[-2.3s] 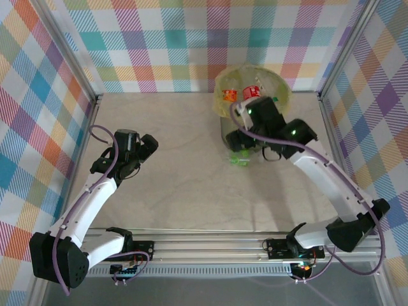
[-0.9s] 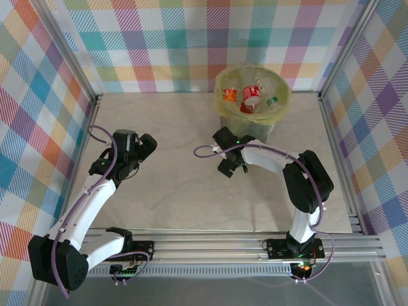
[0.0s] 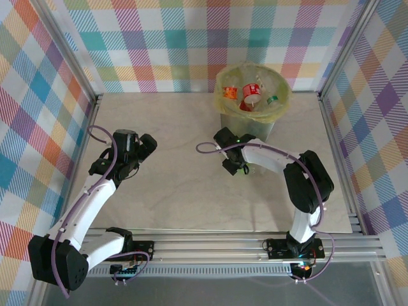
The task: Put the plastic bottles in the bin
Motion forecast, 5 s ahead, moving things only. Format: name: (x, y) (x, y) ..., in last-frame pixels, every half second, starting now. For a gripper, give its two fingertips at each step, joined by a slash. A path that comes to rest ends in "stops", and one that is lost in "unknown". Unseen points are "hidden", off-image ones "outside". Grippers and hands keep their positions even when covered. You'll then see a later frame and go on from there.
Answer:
clear bottle with green label: (244, 166) (245, 168) (245, 169) (242, 171) (238, 154) (246, 105) (268, 90) (267, 94) (269, 95) stops
robot's right gripper: (233, 168)/(242, 158) (229, 172)/(245, 158) (233, 175)/(248, 160) (233, 176)/(242, 167) (220, 155)/(229, 147) (238, 91)/(251, 86) (261, 67)/(274, 67) (262, 82)/(279, 84) (261, 81)/(285, 84) (268, 71)/(288, 74) (269, 82)/(284, 84)

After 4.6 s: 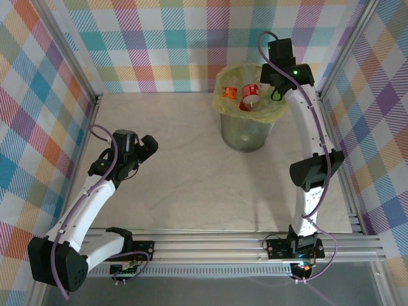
robot's left gripper: (133, 158)/(151, 143) (133, 158)/(151, 143) (133, 158)/(151, 143) (132, 156)/(150, 142) (120, 163)/(141, 151) (115, 166)/(137, 156) (116, 153)/(139, 148) (117, 147)/(140, 144) (119, 148)/(142, 145) (127, 156)/(148, 155) (132, 149)/(152, 148)
robot's right gripper: (269, 74)/(287, 76) (268, 83)/(283, 85) (267, 80)/(290, 83) (275, 99)/(303, 102) (274, 154)/(299, 158) (275, 162)/(299, 167) (275, 156)/(299, 158) (273, 152)/(297, 152) (269, 149)/(292, 149) (267, 146)/(290, 145) (264, 148)/(287, 146)

